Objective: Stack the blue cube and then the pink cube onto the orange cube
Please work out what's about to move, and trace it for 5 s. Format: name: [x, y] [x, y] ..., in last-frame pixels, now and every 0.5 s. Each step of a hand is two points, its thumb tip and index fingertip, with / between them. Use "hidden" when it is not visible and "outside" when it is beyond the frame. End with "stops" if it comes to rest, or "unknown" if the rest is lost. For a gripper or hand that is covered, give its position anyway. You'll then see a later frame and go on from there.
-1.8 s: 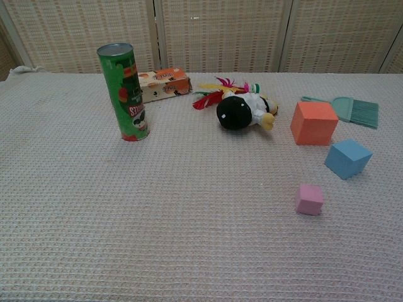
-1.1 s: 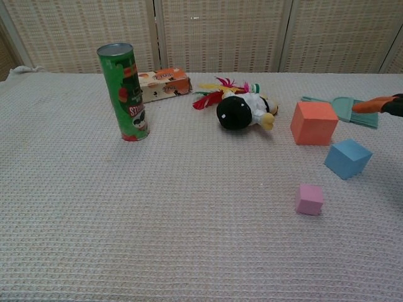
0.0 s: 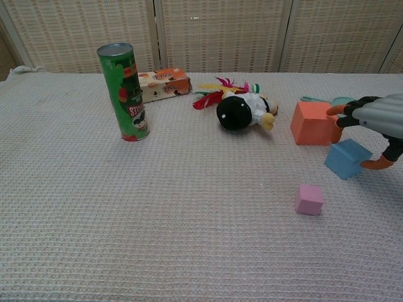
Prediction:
blue cube: [348, 159] [350, 160] [347, 122] [340, 87] [328, 82] [330, 93] [330, 97] [329, 100] [329, 100] [327, 100] [324, 100]
robot hand with orange fingertips: [360, 164]/[334, 142] [359, 167]/[339, 147] [355, 126]/[340, 105] [346, 90]/[336, 69] [328, 84]/[323, 66] [329, 95]/[325, 77] [328, 98]/[325, 81] [328, 101]/[324, 83] [327, 102]/[324, 84] [326, 103]/[323, 84] [328, 101]/[318, 62]

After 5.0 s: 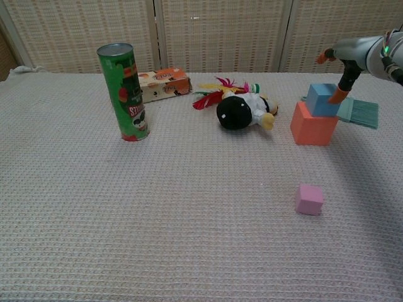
pink cube: [309, 199] [309, 199] [309, 199] [309, 199] [309, 199] [309, 198] [310, 198] [310, 199] [309, 194] [310, 138] [316, 69]
robot hand with orange fingertips: [328, 101]/[318, 62] [326, 96]/[303, 47] [336, 160]/[313, 126] [342, 211]/[320, 189] [333, 206]/[317, 185] [326, 201]/[313, 180] [322, 198]/[308, 176] [316, 204]/[304, 183] [313, 201]/[304, 182] [313, 144]/[305, 125] [318, 73]/[311, 55]

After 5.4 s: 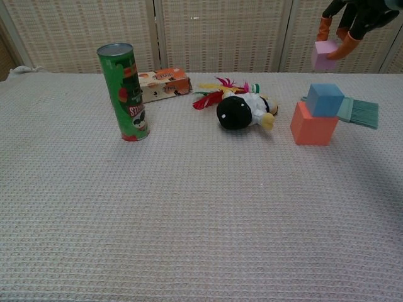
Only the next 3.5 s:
pink cube: [325, 55] [332, 68] [336, 77] [332, 80] stops
robot hand with orange fingertips: [327, 57]/[321, 43] [334, 69]/[327, 56] [339, 78]/[332, 66] [336, 81]/[328, 69] [335, 81]/[327, 69] [336, 84]/[326, 70] [342, 79]/[325, 52] [349, 69]/[326, 25]

